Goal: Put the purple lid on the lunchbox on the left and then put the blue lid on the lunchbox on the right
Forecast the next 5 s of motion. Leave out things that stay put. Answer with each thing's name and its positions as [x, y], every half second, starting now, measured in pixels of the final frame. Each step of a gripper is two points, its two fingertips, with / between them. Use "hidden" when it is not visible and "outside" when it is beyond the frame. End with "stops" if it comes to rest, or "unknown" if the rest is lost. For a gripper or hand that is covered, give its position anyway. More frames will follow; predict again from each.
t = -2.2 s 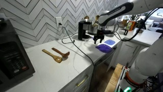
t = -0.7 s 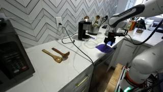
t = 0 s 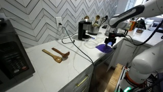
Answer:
purple lid: [104, 48] [104, 48] [104, 48] [104, 48] [104, 48] [104, 48] [104, 48] [104, 49] [106, 49] [107, 48] [105, 45]
gripper: [111, 46]/[106, 47] [114, 47]/[108, 48] [114, 49]/[108, 49] [114, 48]/[108, 48] [114, 49]/[108, 49] [113, 50]/[109, 50] [113, 49]/[110, 49] [112, 49]/[111, 49] [112, 49]/[112, 49] [114, 47]/[113, 47] [117, 44]/[116, 44]

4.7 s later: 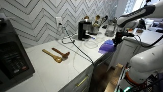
purple lid: [108, 48] [104, 44] [100, 41] [96, 38] [94, 39] [92, 40] stops
gripper: [115, 47]/[115, 47] [116, 43]/[116, 43] [110, 39]/[109, 39] [103, 39]/[103, 39] [101, 40]/[100, 39] [100, 41]/[99, 41] [100, 41]/[100, 41] [100, 42]/[100, 42] stops

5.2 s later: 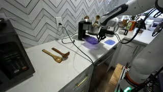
gripper: [99, 42]/[98, 42] [101, 42]/[96, 41] [104, 40]/[98, 38] [111, 38]/[105, 37] [111, 38]/[105, 37] [116, 37]/[110, 36] [121, 37]/[115, 37] [121, 38]/[116, 38] [120, 39]/[114, 39] [118, 40]/[114, 40] [118, 41]/[112, 40]

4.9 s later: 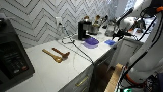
blue lid: [110, 42] [110, 42] [110, 42] [109, 42] [109, 42] [110, 41] [110, 39] [108, 36] [106, 33] [104, 34] [103, 34]
gripper: [118, 41]/[113, 40] [117, 41]/[112, 40] [116, 42]/[113, 41] [114, 42]/[114, 42] [114, 42]/[114, 42] [116, 40]/[115, 40] [116, 39]/[116, 38] [115, 35]/[115, 35] [111, 34]/[110, 34] [110, 34]/[109, 33] [108, 34]/[108, 34]

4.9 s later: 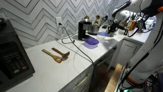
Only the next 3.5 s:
gripper: [108, 34]/[108, 34] [107, 35]/[106, 35] [107, 35]/[106, 35] [106, 35]/[106, 35] [106, 36]/[106, 36] [106, 36]/[105, 36] [108, 35]/[104, 33] [111, 31]/[105, 30]

